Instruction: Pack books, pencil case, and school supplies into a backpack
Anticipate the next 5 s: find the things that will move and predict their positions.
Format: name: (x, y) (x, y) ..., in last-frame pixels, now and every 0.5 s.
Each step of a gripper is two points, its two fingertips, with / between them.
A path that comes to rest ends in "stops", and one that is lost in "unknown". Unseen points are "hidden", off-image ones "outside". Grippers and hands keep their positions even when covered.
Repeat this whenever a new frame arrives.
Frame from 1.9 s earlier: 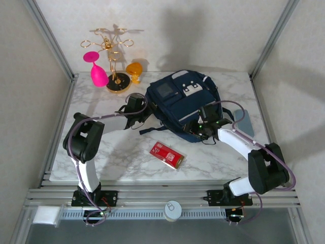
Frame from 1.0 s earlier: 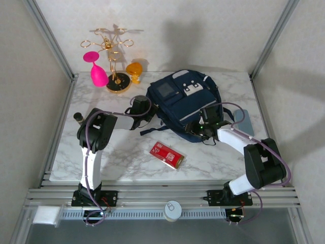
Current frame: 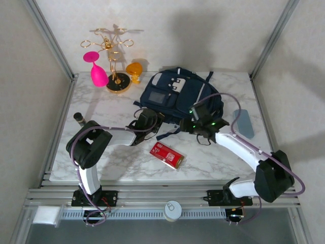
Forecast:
navy blue backpack: (181, 98) (182, 99) (182, 99) (182, 99) (181, 100) (180, 101) (179, 102) (177, 102) (173, 103) (169, 104) (167, 105)
left gripper: (162, 114)/(164, 117) (164, 116)/(166, 118) (163, 115)/(165, 118) (163, 115)/(165, 117) (169, 117)/(169, 125) (175, 120)/(173, 132) (178, 123)/(177, 134) (171, 124)/(171, 130) (168, 125)/(168, 129) (167, 125)/(167, 128) (165, 127)/(165, 130)
right gripper: (181, 121)/(181, 129) (167, 118)/(169, 121) (164, 116)/(166, 119) (165, 118)/(167, 121) (171, 123)/(173, 127) (178, 128)/(179, 132) (179, 129)/(180, 133) (180, 129)/(181, 133) (180, 129)/(181, 134) (179, 130)/(180, 134) (183, 130)/(183, 134)

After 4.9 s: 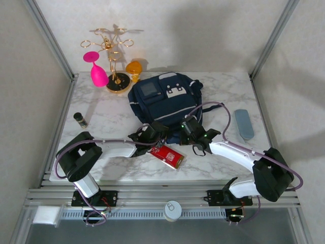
navy blue backpack: (167, 105) (167, 104) (167, 104) (171, 103) (176, 103) (181, 102) (174, 105) (171, 106) stops
left gripper: (167, 128)/(167, 131) (158, 123)/(158, 126) (146, 117)/(146, 119) (152, 119)/(152, 122) (158, 121)/(158, 124) (164, 124)/(165, 126) (148, 121)/(149, 124) (145, 116)/(146, 119) (151, 112)/(152, 115) (157, 113)/(158, 117) (156, 118)/(157, 121)
right gripper: (180, 130)/(181, 134) (192, 127)/(192, 133) (182, 132)/(182, 138) (180, 132)/(180, 138) (177, 133)/(177, 139) (174, 133)/(174, 139) (189, 131)/(190, 135) (187, 122)/(188, 126) (176, 112)/(177, 117) (173, 111)/(174, 116) (176, 109)/(177, 114)

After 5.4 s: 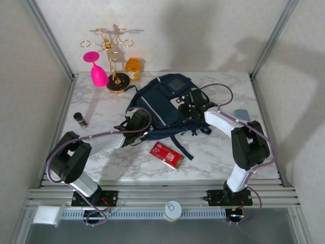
navy blue backpack: (169, 107) (168, 106) (168, 106) (175, 107) (181, 108) stops
left gripper: (154, 121)/(155, 125) (155, 121)/(156, 124) (157, 120)/(158, 124) (157, 106)/(159, 110) (166, 103)/(168, 109) (183, 118)/(184, 125) (188, 121)/(189, 127) (186, 123)/(186, 128) (184, 125)/(184, 129) (178, 123)/(178, 127) (175, 122)/(174, 126)
right gripper: (178, 108)/(179, 112) (180, 107)/(181, 111) (184, 105)/(185, 108) (189, 107)/(191, 112) (191, 110)/(194, 116) (189, 110)/(191, 117) (190, 110)/(192, 117) (191, 109)/(193, 116) (192, 109)/(194, 116) (193, 105)/(198, 115) (191, 108)/(197, 122)

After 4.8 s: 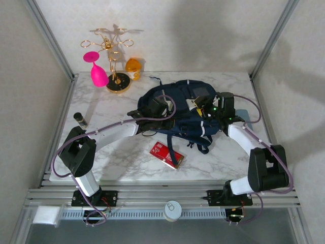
navy blue backpack: (181, 109) (181, 109) (182, 102) stops
left gripper: (174, 121)/(174, 126) (176, 123)/(175, 127) (186, 126)/(186, 131) (189, 122)/(188, 128) (191, 119)/(191, 125) (193, 117)/(192, 124) (196, 117)/(195, 123) (194, 117)/(193, 123) (184, 121)/(183, 125) (174, 121)/(173, 125) (173, 120)/(173, 125)
right gripper: (194, 101)/(200, 115) (186, 119)/(194, 133) (195, 97)/(205, 111) (194, 100)/(201, 113) (194, 104)/(196, 115) (193, 107)/(193, 116) (194, 107)/(196, 116) (194, 107)/(195, 116) (188, 108)/(190, 116) (188, 109)/(192, 117) (181, 108)/(187, 119)

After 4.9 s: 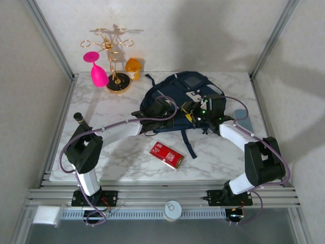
navy blue backpack: (183, 102) (183, 102) (182, 104) (182, 106) (183, 105) (183, 105) (183, 105) (183, 105) (180, 107) (180, 110) (182, 110)
left gripper: (173, 120)/(173, 125) (173, 120)/(172, 125) (167, 125)/(166, 129) (164, 126)/(164, 130) (166, 124)/(165, 128) (166, 124)/(165, 128) (166, 124)/(165, 128) (166, 123)/(165, 127) (159, 125)/(158, 128) (154, 124)/(154, 128) (155, 124)/(154, 128)
right gripper: (182, 108)/(189, 119) (177, 108)/(180, 117) (186, 108)/(191, 117) (187, 111)/(195, 121) (180, 114)/(190, 126) (177, 111)/(184, 121) (174, 108)/(179, 116) (170, 106)/(174, 113) (177, 103)/(179, 108) (183, 103)/(188, 110) (165, 112)/(176, 124)

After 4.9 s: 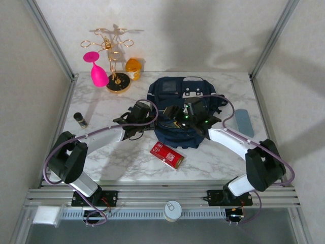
light blue pencil case: (244, 124) (244, 124) (244, 124) (244, 124) (244, 124) (244, 124) (244, 124) (244, 124) (242, 125) (232, 129) (229, 129)
left gripper: (155, 125)/(154, 128) (154, 123)/(153, 127) (155, 118)/(154, 122) (154, 117)/(151, 126) (153, 115)/(150, 126) (152, 113)/(150, 123) (157, 112)/(156, 121) (185, 118)/(186, 123) (199, 119)/(200, 125) (194, 116)/(195, 123) (186, 114)/(187, 121)
right gripper: (164, 112)/(176, 125) (169, 112)/(174, 119) (173, 116)/(176, 121) (173, 114)/(177, 119) (175, 115)/(180, 120) (178, 117)/(182, 123) (191, 117)/(196, 124) (236, 109)/(244, 122) (239, 108)/(248, 125) (231, 114)/(241, 133) (228, 123)/(238, 141)

